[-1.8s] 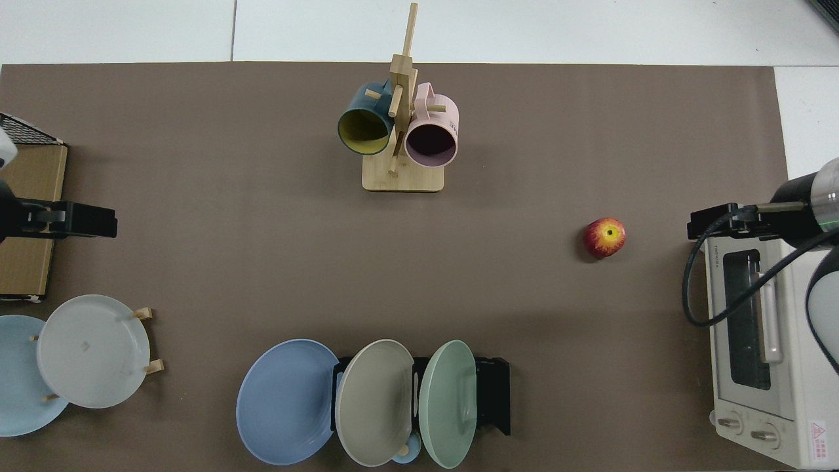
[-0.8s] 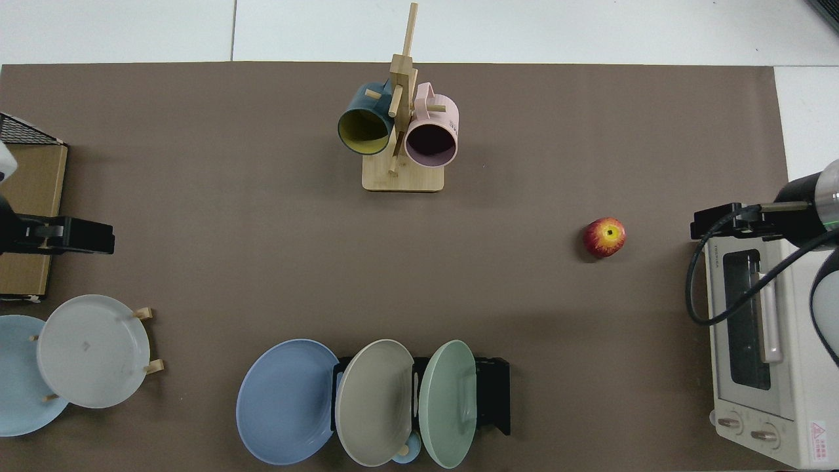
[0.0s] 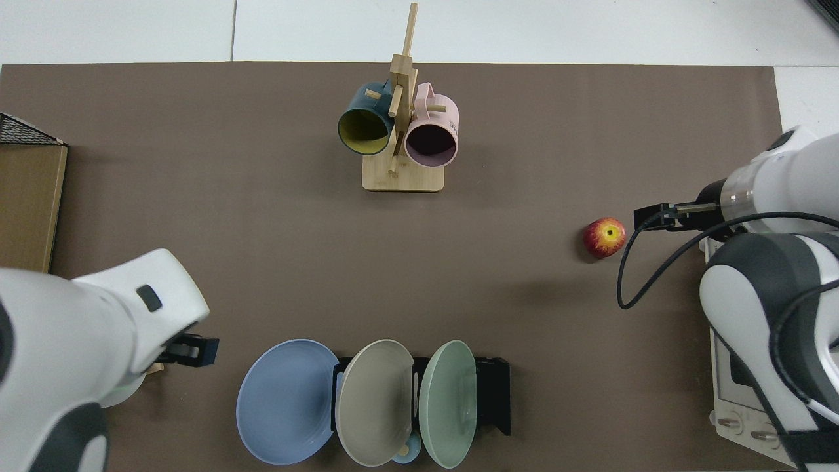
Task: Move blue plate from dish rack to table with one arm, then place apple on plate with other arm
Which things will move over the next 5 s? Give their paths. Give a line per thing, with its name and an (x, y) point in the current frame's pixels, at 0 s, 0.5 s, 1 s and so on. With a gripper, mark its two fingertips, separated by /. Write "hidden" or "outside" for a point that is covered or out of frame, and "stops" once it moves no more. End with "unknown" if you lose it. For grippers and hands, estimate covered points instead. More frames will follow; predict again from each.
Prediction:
red apple: (604, 237) (604, 237) (604, 237) (606, 236) (630, 231) (687, 235) stops
robot's left gripper: (195, 345)/(117, 334) (252, 385)/(189, 393) (260, 387)/(202, 402) (268, 390)/(212, 405) (278, 400)/(227, 412) (275, 405)/(234, 411) (263, 404)/(233, 407) (252, 402)/(236, 403) (249, 405)/(244, 406) (253, 414)/(247, 415) (246, 417)/(240, 418)
robot's right gripper: (695, 224)/(638, 225) (651, 222)/(602, 223) (625, 227)/(581, 228) (616, 233)/(581, 235) (656, 224)/(614, 226) (700, 231)/(651, 235) stops

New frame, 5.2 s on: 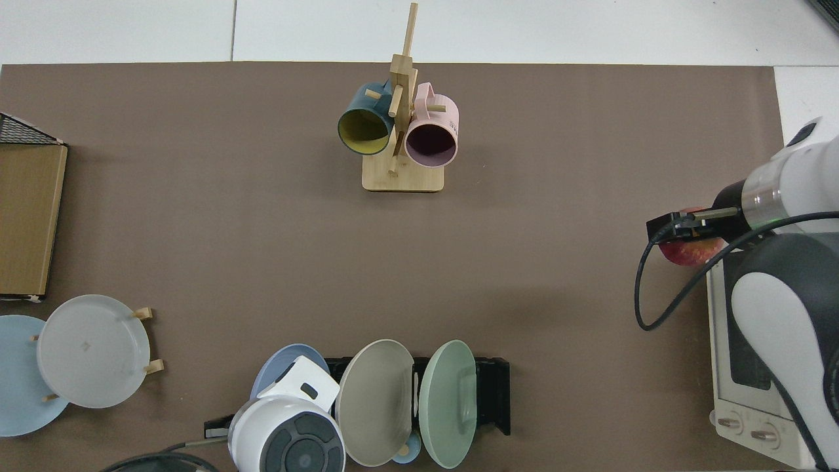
blue plate: (291, 403) (289, 299) (389, 278) (407, 270) (417, 274) (425, 273) stops
red apple: (691, 237) (691, 237) (691, 237) (688, 240) (685, 243) (677, 245) (652, 244) (537, 253) (464, 266) hidden (429, 273)
robot's left gripper: (232, 406)/(226, 407) (225, 307)/(219, 308) (342, 288)/(338, 289) (363, 282)/(359, 284) (381, 287)/(377, 289) (395, 280)/(373, 289) (361, 261)/(316, 274) (216, 252)/(150, 263) (112, 262)/(37, 269) (121, 262)/(46, 268) (120, 263)/(45, 269)
robot's right gripper: (703, 234)/(654, 238) (703, 234)/(653, 238) (703, 234)/(653, 238) (701, 236)/(652, 239) (698, 241)/(649, 244) (692, 242)/(644, 246) (652, 241)/(605, 245) (552, 249)/(508, 249) (466, 275)/(426, 269) (452, 271)/(416, 264) (452, 270)/(406, 262)

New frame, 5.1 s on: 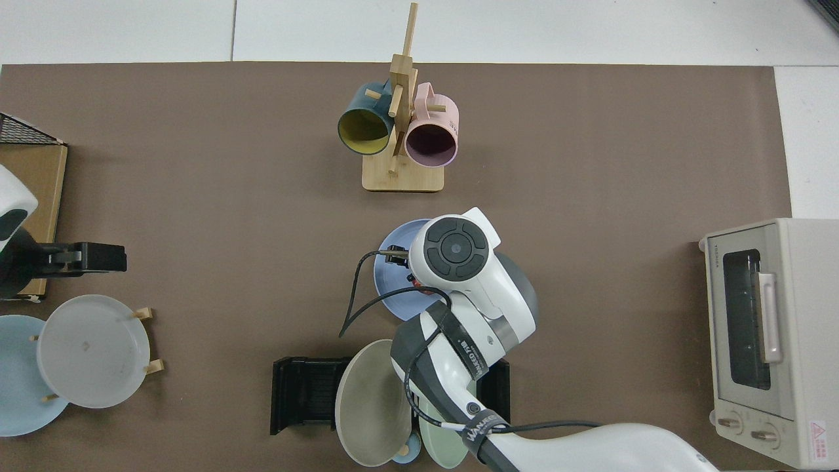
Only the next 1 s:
robot's right gripper: (453, 267)/(406, 258) (593, 203)/(535, 205) (725, 199)/(661, 206)

